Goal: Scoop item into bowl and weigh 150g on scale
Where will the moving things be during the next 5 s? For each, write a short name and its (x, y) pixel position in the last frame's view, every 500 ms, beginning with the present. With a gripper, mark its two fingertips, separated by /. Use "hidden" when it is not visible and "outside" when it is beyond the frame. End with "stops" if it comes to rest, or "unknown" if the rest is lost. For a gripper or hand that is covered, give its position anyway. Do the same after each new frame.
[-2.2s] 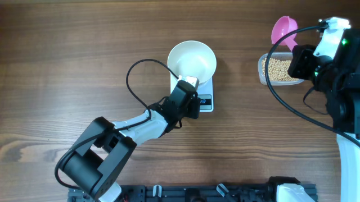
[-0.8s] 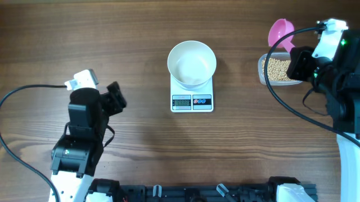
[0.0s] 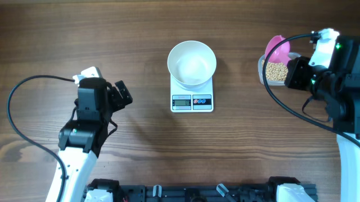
pink measuring scoop: (280, 52) (280, 51) (281, 49) (278, 49) (279, 45) (280, 39) (297, 35) (300, 33) (301, 33) (298, 36) (295, 41)
robot's right gripper: (290, 64)/(290, 64) (290, 60)/(291, 60) (290, 60)/(290, 60) (287, 60)/(288, 60) (287, 60)/(288, 61) (290, 53)/(290, 53) (305, 49)/(305, 49) (307, 48)/(307, 48) (307, 48)/(308, 48) (305, 48)/(305, 48) (301, 54)/(302, 54)

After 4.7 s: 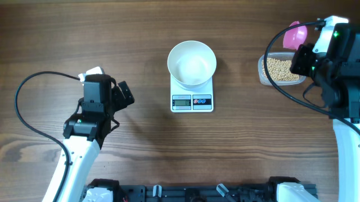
robot's left gripper: (98, 99)/(125, 88) (98, 99)/(125, 88) (98, 99)/(125, 88) (117, 98)/(143, 91) (117, 104)/(141, 105) (127, 113)/(151, 116) (127, 111)/(152, 106) (127, 128)/(152, 122) (121, 129)/(149, 123) (138, 120)/(164, 125) (141, 106)/(167, 112)

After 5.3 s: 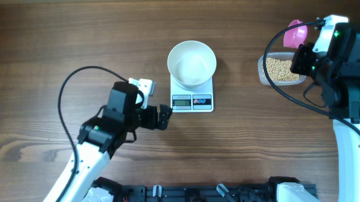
pink measuring scoop: (296, 36) (296, 36) (296, 36) (296, 36) (296, 36) (296, 36) (296, 36) (296, 36) (299, 38) (298, 45) (295, 54)
robot's left gripper: (146, 106)/(172, 111) (150, 101)/(175, 107) (150, 102)/(174, 108) (157, 108)/(181, 116) (156, 107)/(181, 116) (156, 106)/(181, 115) stops
robot's right gripper: (303, 49)/(303, 49) (303, 49)/(303, 49) (303, 49)/(303, 49) (303, 49)/(303, 49) (303, 49)/(303, 49) (303, 49)/(303, 49) (303, 49)/(303, 49) (303, 49)/(303, 49) (306, 49)/(306, 49) (301, 51)/(301, 51) (302, 61)/(302, 61)

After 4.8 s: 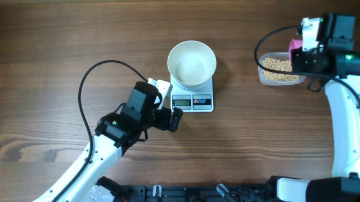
pink measuring scoop: (297, 50) (291, 60) (290, 63) (290, 65) (290, 66) (287, 66) (284, 66) stops
robot's right gripper: (303, 57)/(303, 57) (300, 64)/(300, 64) (304, 64)/(304, 64) (300, 68)/(300, 68) (296, 67)/(296, 67) (292, 68)/(293, 68) (286, 72)/(286, 72) (285, 71)/(285, 71) (286, 73)/(286, 73) (295, 74)/(295, 74) (295, 75)/(296, 75)

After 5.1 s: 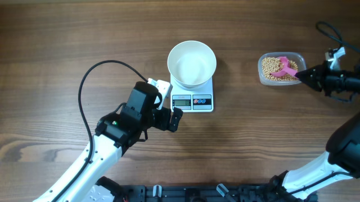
pink measuring scoop: (283, 67) (284, 66) (286, 65) (284, 63) (268, 58) (244, 56) (219, 53) (199, 51) (198, 49) (198, 47) (202, 46)
robot's right gripper: (297, 75)/(297, 75) (305, 78)/(305, 78) (307, 76)/(307, 76) (304, 76)/(304, 76) (292, 72)/(291, 72) (254, 68)/(254, 68) (238, 61)/(238, 61) (214, 57)/(214, 57) (210, 53)/(210, 52) (206, 56)/(206, 56) (204, 58)/(205, 57)

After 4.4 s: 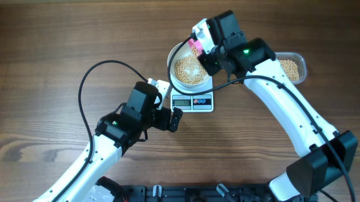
pink measuring scoop: (197, 47) (201, 46) (205, 45) (272, 41) (295, 52) hidden (291, 70) hidden hidden hidden hidden
robot's right gripper: (207, 54)/(208, 54) (205, 57)/(205, 57) (214, 53)/(214, 53) (291, 47)/(292, 47) (307, 59)/(307, 59) (299, 63)/(299, 63) (296, 70)/(296, 70) (286, 69)/(286, 69) (293, 71)/(293, 71) (283, 78)/(283, 78) (274, 79)/(274, 79)

